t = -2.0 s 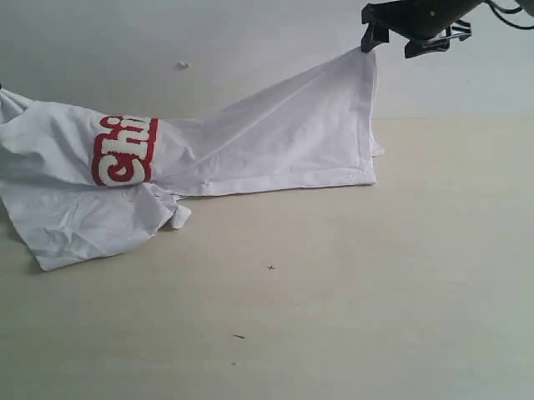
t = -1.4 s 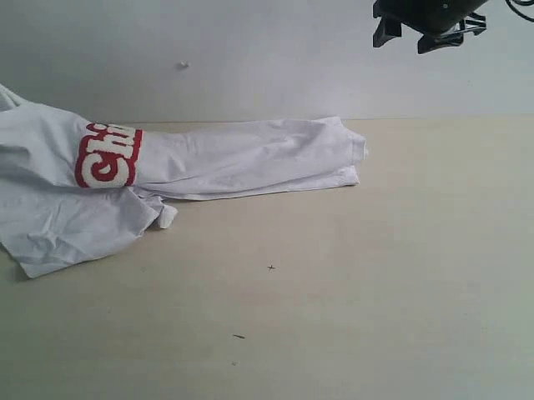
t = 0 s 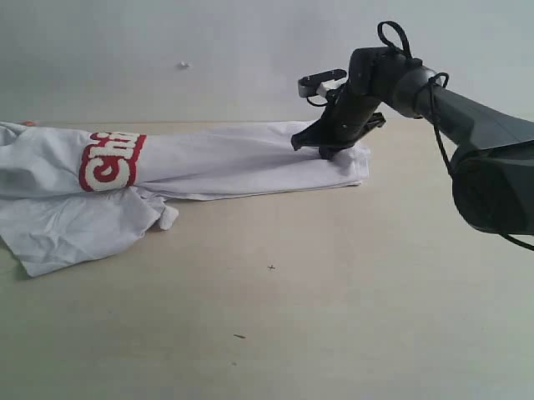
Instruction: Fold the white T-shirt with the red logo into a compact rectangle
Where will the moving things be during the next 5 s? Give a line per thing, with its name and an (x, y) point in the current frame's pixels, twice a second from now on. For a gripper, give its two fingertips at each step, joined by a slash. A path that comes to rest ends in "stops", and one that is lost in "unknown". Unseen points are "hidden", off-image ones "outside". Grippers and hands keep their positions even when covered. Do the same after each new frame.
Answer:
white T-shirt with red logo: (167, 180) (167, 180) (167, 180) (168, 186) (169, 195) (169, 202) (169, 204) (170, 205) (172, 210) (178, 216) (186, 221)
robot's left gripper: outside outside/(1, 63) (57, 113)/(57, 113) (82, 234)/(82, 234) (68, 271)/(69, 271) (62, 290)/(62, 290) (84, 157)/(84, 157) (83, 175)/(83, 175) (75, 206)/(76, 206) (82, 149)/(82, 149) (78, 144)/(79, 144)
robot's right gripper: (326, 154)/(327, 154) (328, 105)/(329, 105) (327, 115)/(327, 115) (335, 168)/(335, 168) (329, 176)/(329, 176) (365, 198)/(365, 198) (376, 135)/(376, 135) (339, 131)/(339, 131) (334, 171)/(334, 171) (382, 230)/(383, 230) (417, 244)/(456, 242)

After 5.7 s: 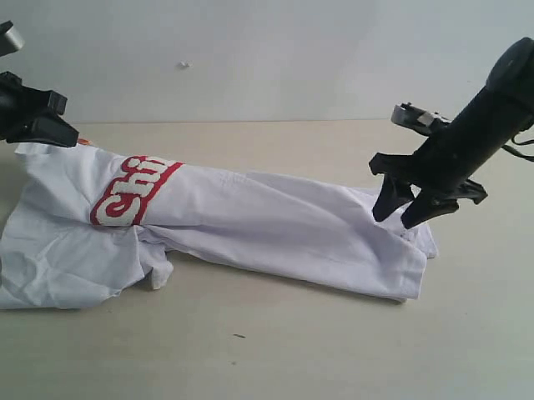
white T-shirt with red logo: (196, 228) (196, 228) (196, 228) (195, 228) (194, 228) (196, 222) (207, 219) (218, 223) (227, 224) (227, 226) (216, 235)
robot's left gripper: (77, 141)/(78, 141) (79, 143)/(79, 143) (79, 143)/(79, 143) (77, 141)/(78, 141) (77, 141)/(78, 141) (77, 141)/(78, 141) (77, 142)/(78, 142) (77, 142)/(78, 142) (77, 142)/(78, 142) (95, 179)/(95, 179) (88, 296)/(89, 296)
robot's right gripper: (372, 217)/(403, 225) (382, 232)/(423, 237) (376, 219)/(412, 232) (383, 205)/(419, 216) (371, 229)/(403, 242) (375, 193)/(377, 194) (380, 158)/(397, 165) (418, 173)/(452, 175) (425, 180)/(472, 181) (398, 201)/(400, 201) (407, 214)/(407, 214)

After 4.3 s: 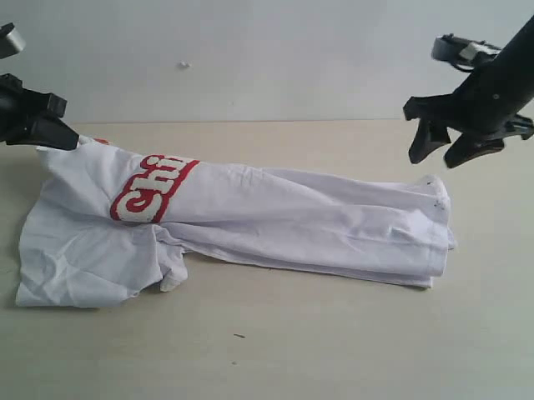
white T-shirt with red logo: (227, 226) (223, 229) (209, 245) (205, 262) stops
robot's left gripper: (77, 143)/(78, 143) (98, 252)/(99, 252) (71, 346)/(72, 346) (51, 361)/(52, 362) (117, 342)/(117, 342) (97, 388)/(98, 388) (114, 347)/(139, 381) (98, 349)/outside (96, 395)/(96, 396) (112, 349)/outside (102, 371)/(104, 376)
robot's right gripper: (411, 155)/(450, 161) (414, 218)/(414, 218) (405, 215)/(405, 215) (407, 203)/(407, 203) (391, 203)/(391, 203) (387, 231)/(387, 231) (386, 178)/(397, 177) (390, 152)/(402, 151) stops

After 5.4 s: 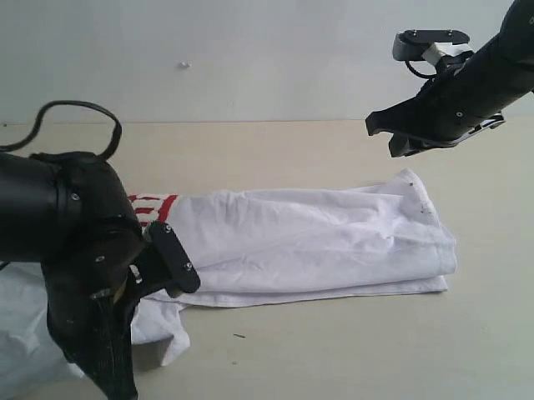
white T-shirt with red logo: (205, 262) (231, 239) stops
robot's left gripper: (95, 354)/(97, 358) (112, 206)/(114, 211) (134, 193)/(136, 196) (121, 169)/(146, 195) (83, 149)/(104, 162) (122, 194)/(138, 203) (76, 267)/(111, 322) (84, 266)/(102, 325) (53, 216)/(70, 242) (63, 190)/(86, 204) (67, 162)/(97, 167)
robot's right gripper: (390, 152)/(401, 151) (390, 146)/(401, 145) (388, 153)/(399, 152) (388, 153)/(399, 152) (388, 153)/(399, 152) (386, 154)/(397, 154) (382, 159)/(394, 159) stops

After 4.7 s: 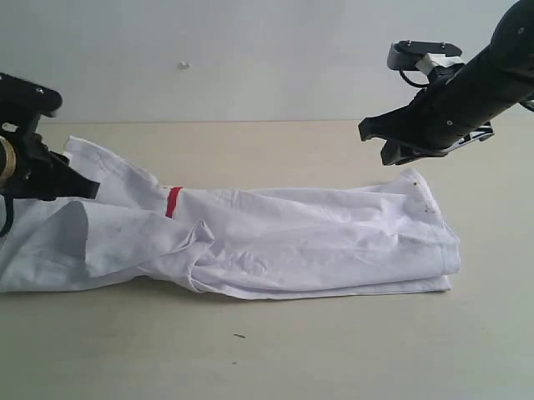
robot's left gripper: (50, 173)/(75, 181) (93, 137)/(116, 147) (82, 205)/(99, 236) (69, 216)/(67, 257) (101, 184)/(99, 223) (18, 141)/(47, 171) (118, 143)/(130, 153) (135, 232)/(148, 282) (96, 216)/(107, 268) (130, 206)/(148, 254) (124, 216)/(141, 263)

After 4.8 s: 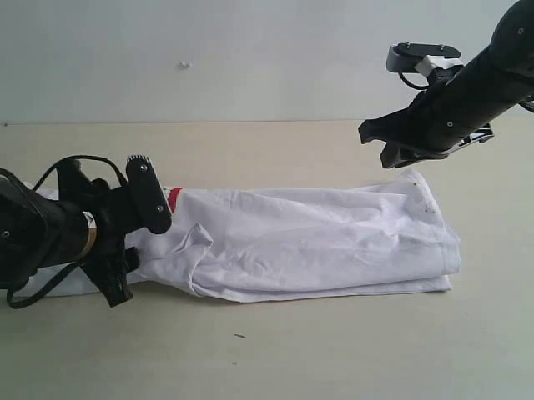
robot's left gripper: (116, 210)/(134, 257) (140, 210)/(156, 260) (132, 237)/(140, 276) (122, 213)/(131, 251) (130, 182)/(141, 220) (121, 130)/(141, 164) (131, 197)/(145, 213) (143, 225)/(155, 263) (133, 194)/(143, 232) (146, 140)/(159, 177) (93, 182)/(109, 219)

